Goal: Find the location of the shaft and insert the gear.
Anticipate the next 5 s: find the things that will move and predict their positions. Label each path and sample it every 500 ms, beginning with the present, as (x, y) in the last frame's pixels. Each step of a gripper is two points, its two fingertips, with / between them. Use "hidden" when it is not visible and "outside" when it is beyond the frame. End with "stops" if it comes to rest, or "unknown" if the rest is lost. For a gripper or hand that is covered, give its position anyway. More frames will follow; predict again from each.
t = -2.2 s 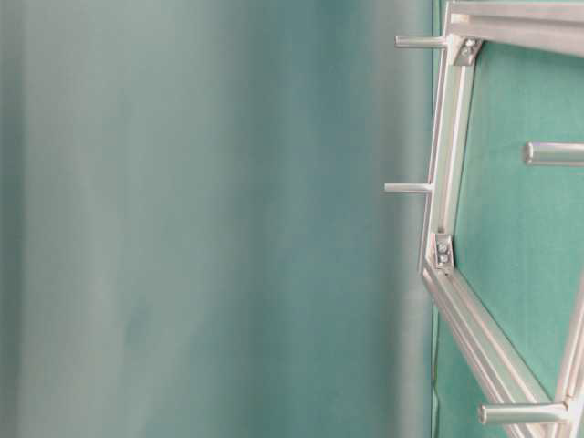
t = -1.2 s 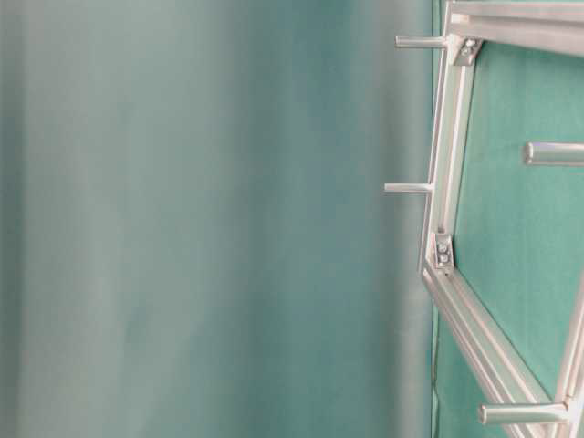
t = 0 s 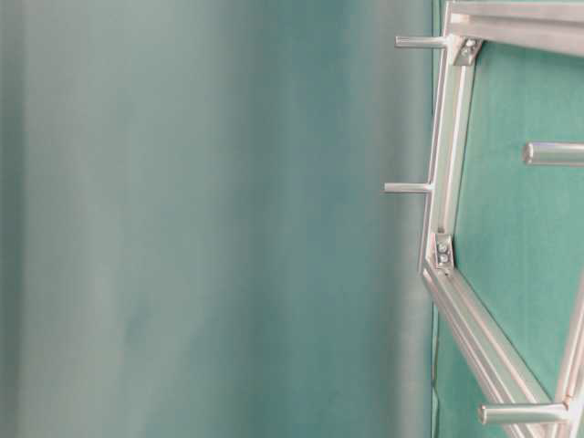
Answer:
blue plastic gear: hidden hidden hidden hidden hidden hidden hidden hidden hidden (501, 53) (512, 94)
black robot gripper: outside outside outside outside outside outside outside outside outside (496, 21)/(434, 58) (517, 73)/(450, 100)

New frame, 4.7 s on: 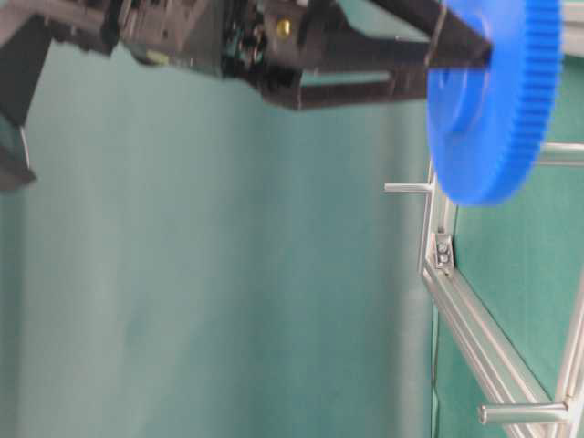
blue plastic gear: (495, 80) (526, 105) (536, 112) (536, 161) (528, 193) (508, 191) (490, 143) (506, 133) (525, 142) (527, 147) (528, 151)
black robot gripper: (489, 55)/(428, 87) (541, 87)/(468, 111) (547, 98)/(473, 120) (549, 147)/(469, 168) (537, 186)/(464, 198) (508, 192)/(457, 190) (488, 134)/(440, 136) (508, 122)/(449, 131) (530, 131)/(461, 141) (531, 138)/(462, 149) (531, 144)/(462, 157)

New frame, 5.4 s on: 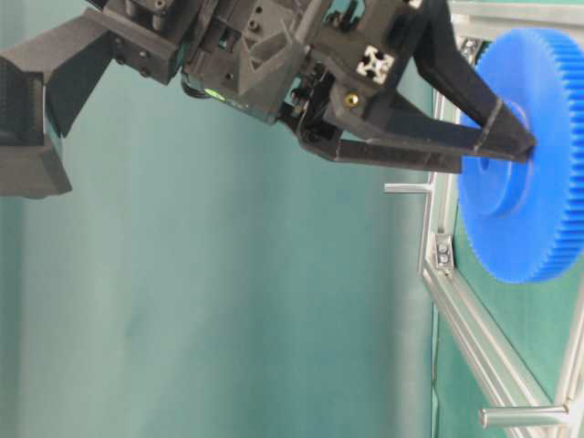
blue plastic gear: (528, 155) (528, 155) (530, 156) (540, 146) (540, 141) (564, 141) (580, 142) stops
black robot gripper: (532, 150)/(462, 163) (532, 150)/(462, 163) (528, 155)/(464, 161) (543, 141)/(478, 150) (542, 136)/(478, 145) (573, 136)/(506, 144) (582, 136)/(524, 144) (582, 136)/(529, 143) (536, 131)/(487, 139) (461, 123)/(420, 134) (401, 109)/(370, 121)

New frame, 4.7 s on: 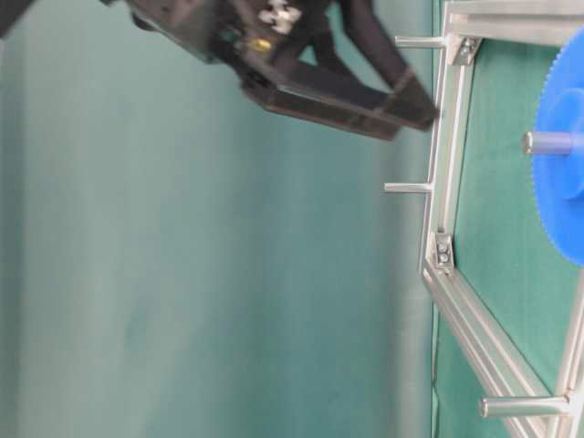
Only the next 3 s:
black robot gripper: (433, 120)/(396, 131) (382, 102)/(355, 116) (358, 49)/(337, 72) (343, 1)/(330, 25) (359, 0)/(343, 8) (365, 0)/(350, 0) outside

